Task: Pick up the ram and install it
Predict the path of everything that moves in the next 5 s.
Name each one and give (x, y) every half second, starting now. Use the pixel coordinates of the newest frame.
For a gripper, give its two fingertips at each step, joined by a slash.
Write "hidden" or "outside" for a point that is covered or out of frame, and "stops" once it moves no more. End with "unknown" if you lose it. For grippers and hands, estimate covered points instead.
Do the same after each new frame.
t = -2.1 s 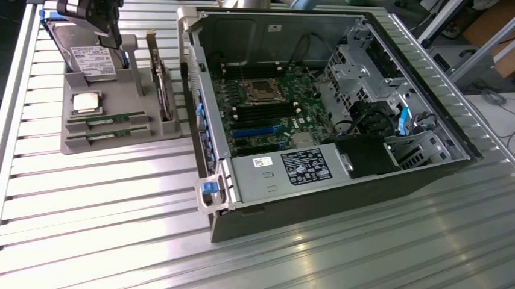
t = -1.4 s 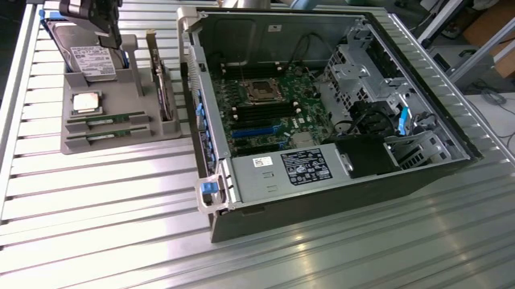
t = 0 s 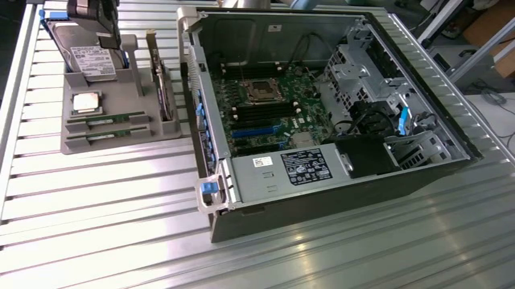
gripper: (113, 44)/(113, 45) (113, 44)/(113, 45) (112, 45)/(112, 45) (112, 45)/(112, 45) (112, 45)/(112, 45) (112, 37)/(112, 53) (113, 39)/(113, 56) stops

